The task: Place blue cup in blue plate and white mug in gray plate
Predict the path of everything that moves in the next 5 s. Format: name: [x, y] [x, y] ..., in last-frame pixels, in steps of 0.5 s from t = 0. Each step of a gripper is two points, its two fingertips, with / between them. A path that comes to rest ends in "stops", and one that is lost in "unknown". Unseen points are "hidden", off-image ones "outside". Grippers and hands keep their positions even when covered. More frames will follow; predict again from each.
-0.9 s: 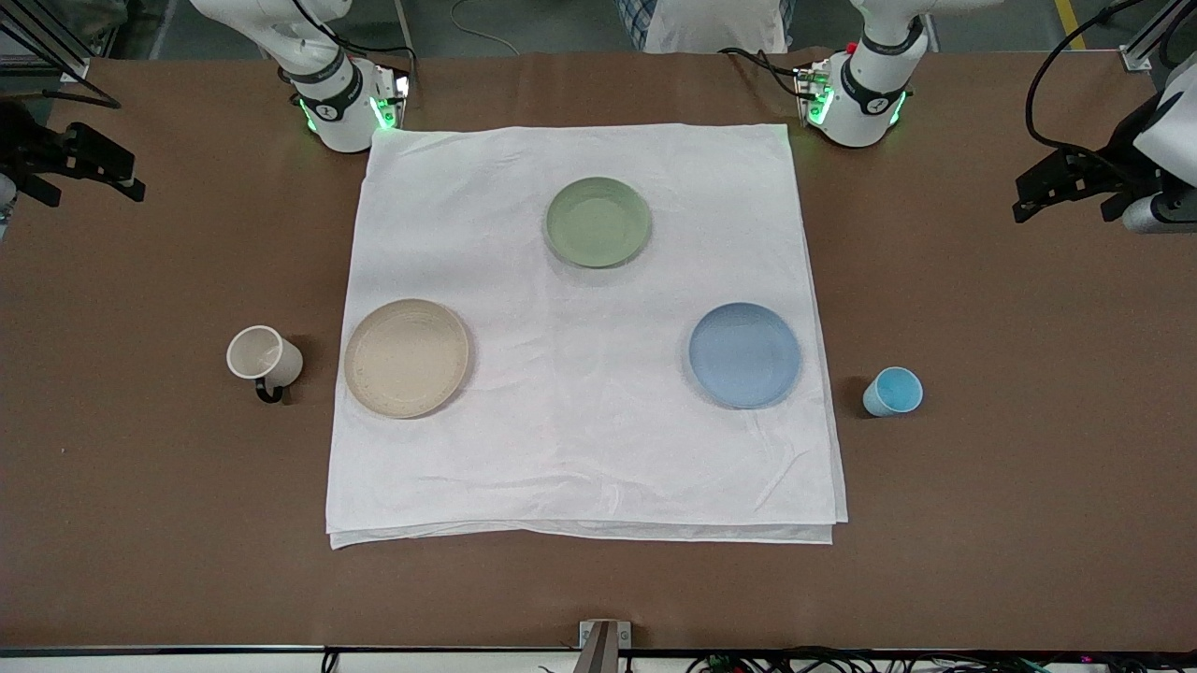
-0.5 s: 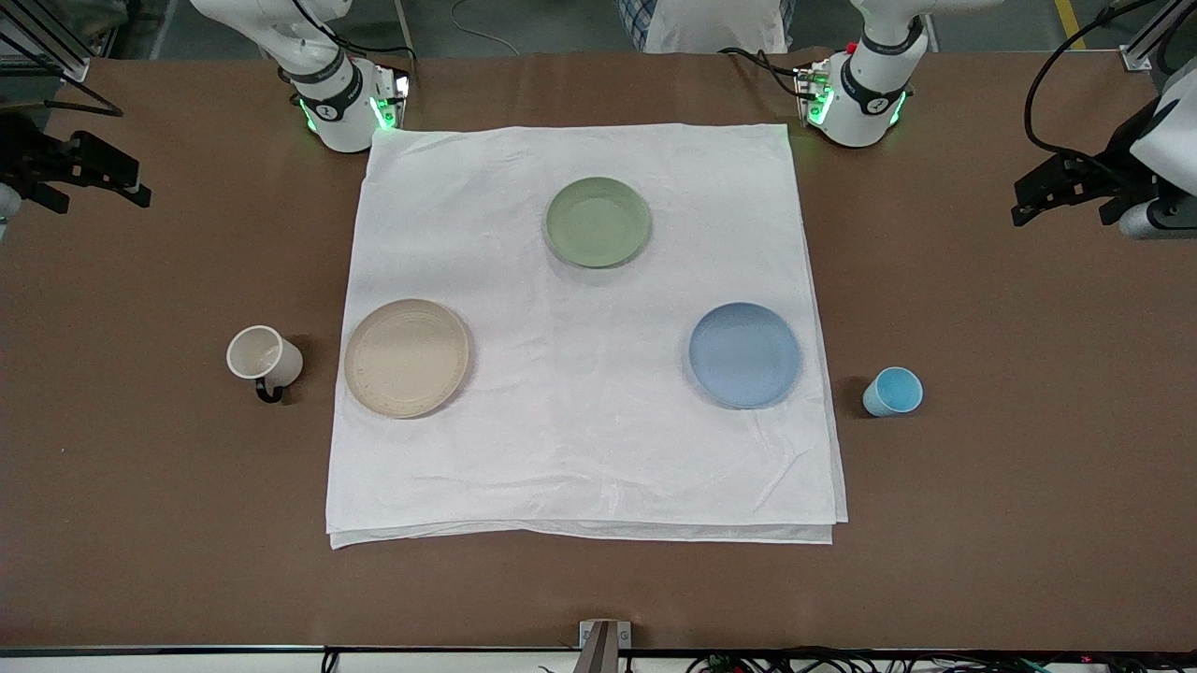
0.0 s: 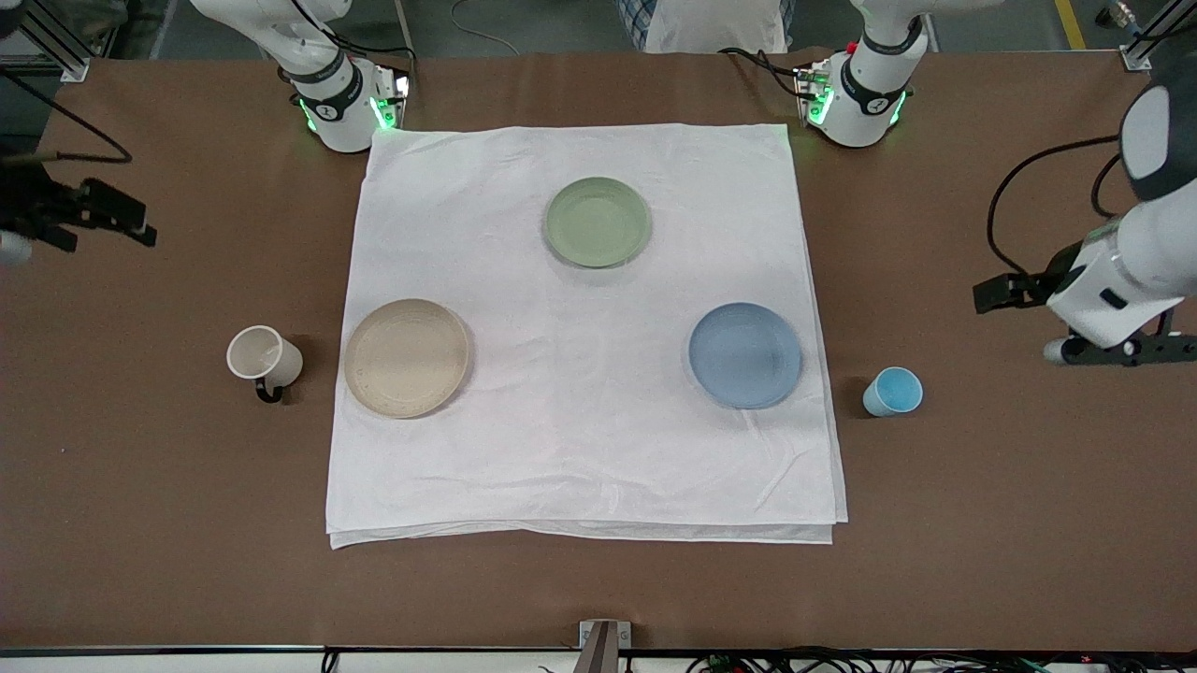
white mug with black handle: [264, 359] [264, 359] [264, 359] [264, 359] [264, 355] [329, 345] [390, 335] [404, 331] stops
blue cup: [892, 391] [892, 391] [892, 391] [888, 391] [821, 366] [756, 350] [739, 353] stops
robot's left gripper: [980, 308]/[1051, 305] [916, 385]/[973, 380] [903, 392]/[940, 388] [903, 390]/[909, 390] [846, 373]/[848, 373] [750, 339]/[751, 338] [754, 361]/[778, 354] [837, 380]/[897, 367] [971, 306]/[1049, 298] [1011, 237]/[1093, 232] [1004, 230]/[1085, 228]
robot's right gripper: [80, 247]/[152, 241] [176, 394]/[234, 392] [225, 412]/[276, 412] [251, 394]/[285, 393] [255, 382]/[264, 381] [299, 377]/[309, 377] [388, 356]/[397, 357] [361, 356]/[398, 360] [200, 352]/[262, 348] [116, 320]/[184, 320] [111, 311]/[179, 311]

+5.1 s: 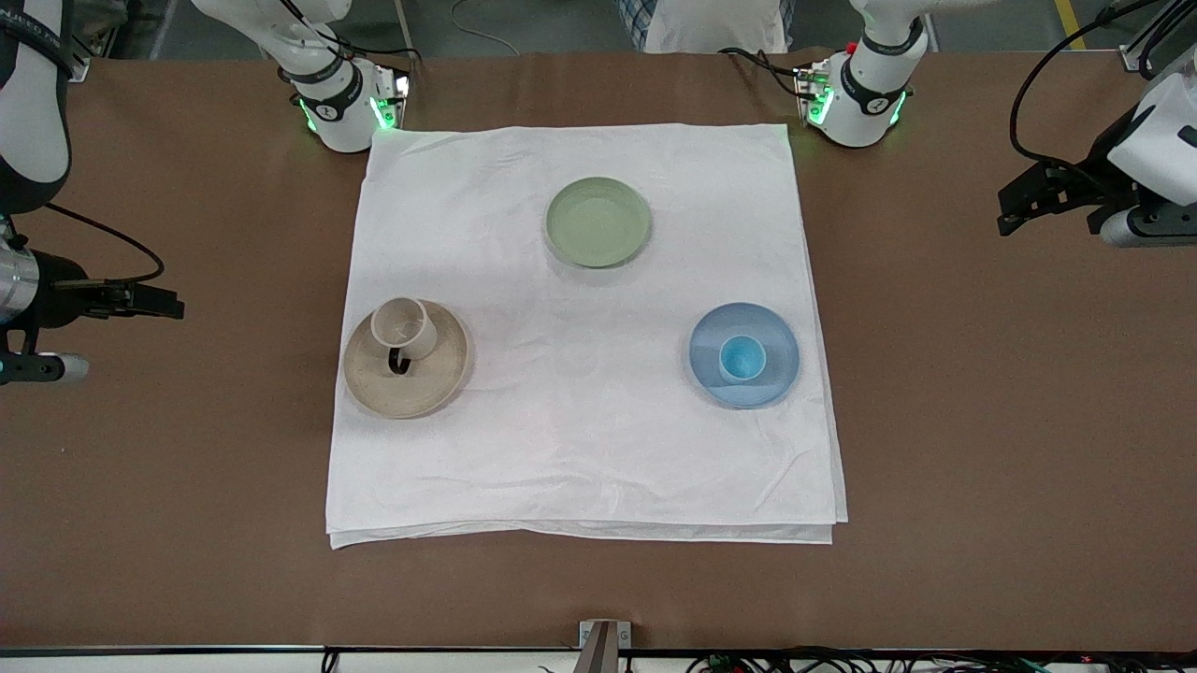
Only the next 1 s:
robot's right gripper: [112, 310]/[180, 310] [110, 265]/[181, 263] [75, 200]/[150, 198]

